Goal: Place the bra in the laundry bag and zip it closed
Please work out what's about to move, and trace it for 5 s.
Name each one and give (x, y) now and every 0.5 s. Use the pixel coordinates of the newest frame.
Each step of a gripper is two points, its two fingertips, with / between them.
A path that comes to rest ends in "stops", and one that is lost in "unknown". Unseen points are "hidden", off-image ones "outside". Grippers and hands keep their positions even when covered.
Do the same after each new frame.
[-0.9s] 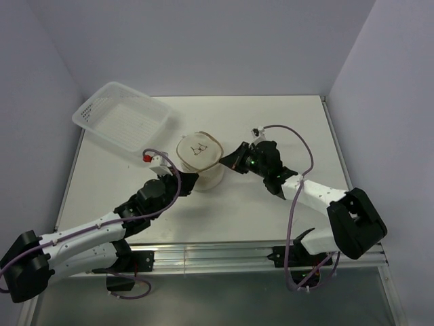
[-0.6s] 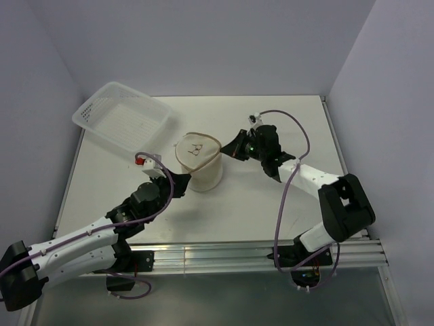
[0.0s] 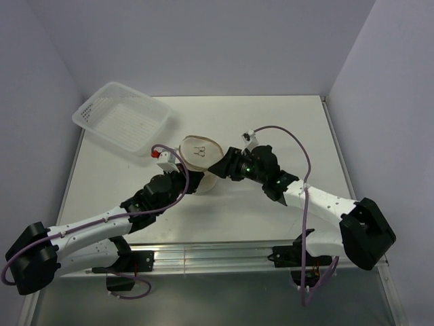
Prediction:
round white mesh laundry bag: (201, 164) (194, 167) (192, 170) (191, 170) (189, 171) (190, 170) (189, 169) (190, 166) (190, 167) (189, 166) (195, 156)
robot's left gripper: (202, 173)/(203, 173) (201, 173)/(201, 173) (197, 175)/(197, 175) (197, 176)/(197, 176) (192, 178)/(192, 178) (194, 178)/(195, 178) (192, 178)/(192, 178) (187, 178)/(187, 178) (197, 177)/(197, 177) (191, 179)/(191, 178) (174, 182)/(174, 182)
robot's right gripper: (209, 168)/(219, 170) (212, 164)/(212, 164) (207, 159)/(216, 161) (210, 160)/(210, 160) (212, 147)/(219, 150) (205, 167)/(212, 169) (211, 156)/(211, 156) (206, 140)/(216, 142) (201, 166)/(211, 168) (202, 163)/(202, 163) (208, 154)/(208, 154)

